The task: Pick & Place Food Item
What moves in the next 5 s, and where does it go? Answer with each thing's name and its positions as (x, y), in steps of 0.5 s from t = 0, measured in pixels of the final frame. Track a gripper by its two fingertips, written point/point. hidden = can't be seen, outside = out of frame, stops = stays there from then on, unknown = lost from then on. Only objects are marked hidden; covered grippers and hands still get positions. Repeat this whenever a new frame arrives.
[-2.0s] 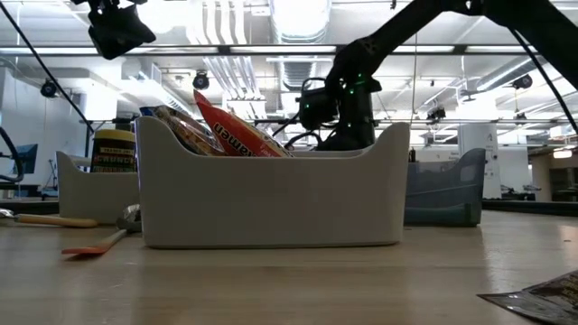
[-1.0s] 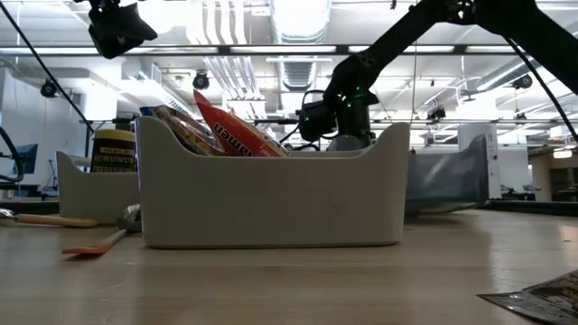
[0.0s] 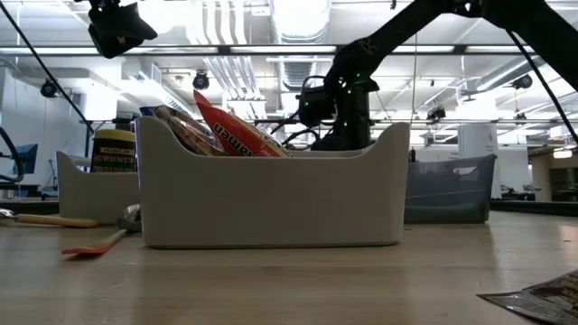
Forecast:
robot's left gripper: (155, 36)/outside (154, 36)/outside (156, 35)/outside (181, 11)/outside stops
robot's right gripper: (356, 199)/(356, 199) (353, 172)/(353, 172) (361, 119)/(361, 119) (378, 98)/(378, 98) (399, 142)/(399, 142) (403, 173)/(403, 174) (407, 197)/(407, 198) (407, 204)/(407, 204) (393, 189)/(396, 191) (382, 150)/(388, 159) (399, 122)/(413, 130)

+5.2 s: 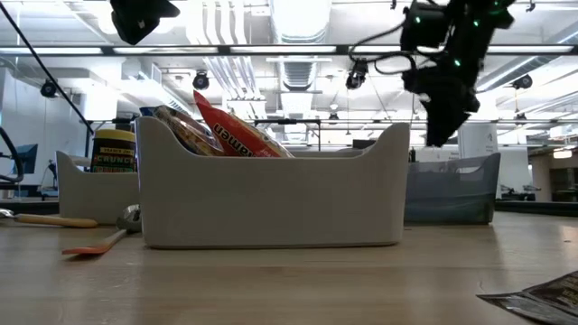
translucent gray bin: (421, 190) (419, 190) (418, 190) (411, 189) (404, 188) (404, 188) (404, 188) (402, 188) (396, 188) stops
pink Maruchan ramen packet: hidden hidden hidden hidden hidden (454, 205) (454, 205) (455, 205) (455, 205) (457, 201) (429, 145)
robot's right gripper: (428, 146)/(436, 146) (438, 174)/(437, 167) (441, 188)/(437, 179) (433, 187)/(433, 187) (428, 174)/(428, 174) (427, 145)/(428, 145) (442, 174)/(445, 174) (447, 208)/(465, 204) (446, 213)/(460, 213) (452, 209)/(455, 209) (449, 179)/(450, 179)

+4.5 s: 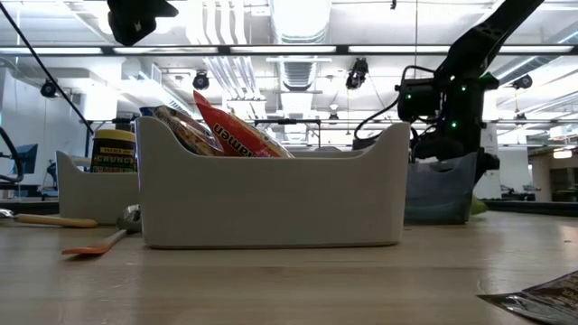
pink Maruchan ramen packet: (457, 201) (429, 145) (401, 88) (363, 81) (325, 73) (302, 79) (302, 103) (307, 119) (311, 123) stops
robot's right gripper: (452, 209)/(455, 209) (449, 179)/(450, 179) (406, 98)/(407, 99) (375, 43)/(374, 45) (349, 78)/(347, 80) (341, 97)/(339, 99) (344, 128)/(341, 129) (353, 161)/(350, 162) (375, 142)/(342, 154) (390, 85)/(351, 109) (349, 68)/(345, 72)

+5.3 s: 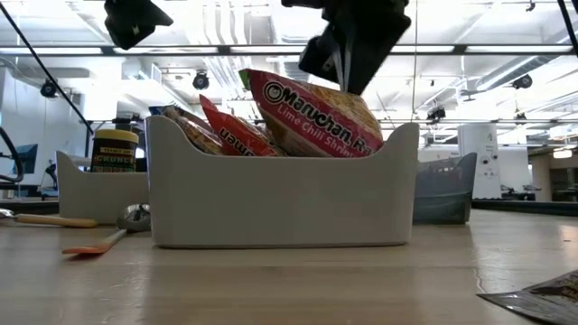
pink Maruchan ramen packet: (316, 123) (331, 129) stops
brown snack pouch: (555, 300) (555, 300) (555, 300) (555, 300) (555, 300) (555, 300) (555, 300) (556, 299) (557, 294) (554, 208) (496, 67)
robot's right gripper: (354, 98)/(353, 99) (361, 139)/(361, 139) (360, 151)/(360, 152) (355, 123)/(354, 123) (385, 56)/(384, 57) outside/(460, 24) outside/(507, 23) outside outside outside outside

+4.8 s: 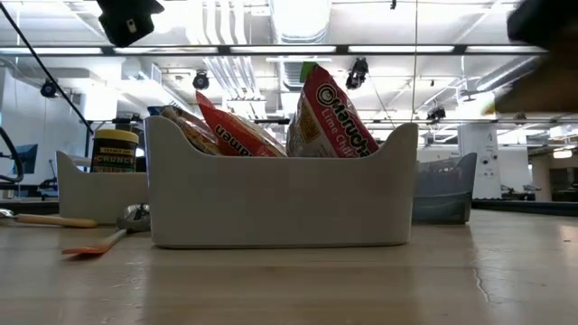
brown snack pouch: (548, 83) (418, 44) (332, 22) (313, 25) (294, 28) (283, 22) (277, 18) (216, 30) (152, 62) (122, 80) (110, 100)
robot's left gripper: (162, 11)/outside (200, 5)/outside (232, 25)/outside (257, 19)/outside (261, 29)/outside (264, 13)/(265, 7) outside (205, 8)/(205, 8) (145, 66)/(145, 66) (134, 65)/(134, 65) (115, 97)/(115, 97)
robot's right gripper: outside (398, 19)/(399, 24) (329, 31)/(331, 34) (321, 41)/(323, 44) (297, 36)/(300, 39) (284, 30)/(287, 33) (278, 22)/(290, 37) outside/(300, 17) outside/(309, 20) (331, 31)/(348, 46) (331, 31)/(348, 46)

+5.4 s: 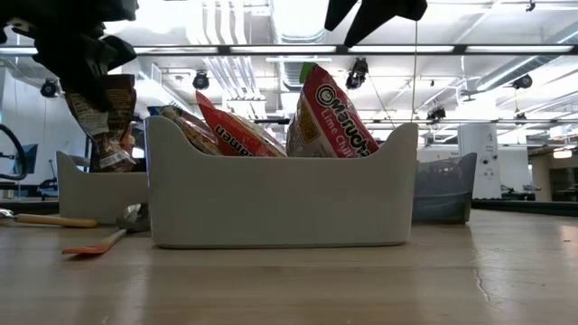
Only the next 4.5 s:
brown snack pouch: (105, 122) (103, 136) (101, 148) (105, 155) (112, 160) (119, 164) (121, 164) stops
robot's left gripper: (110, 108)/(110, 108) (110, 123)/(110, 123) (106, 140)/(106, 140) (108, 144)/(108, 144) (109, 145)/(105, 144) (115, 145)/(100, 144) (135, 131)/(121, 131) (134, 97)/(125, 92) (68, 84)/(47, 69) (20, 135)/outside

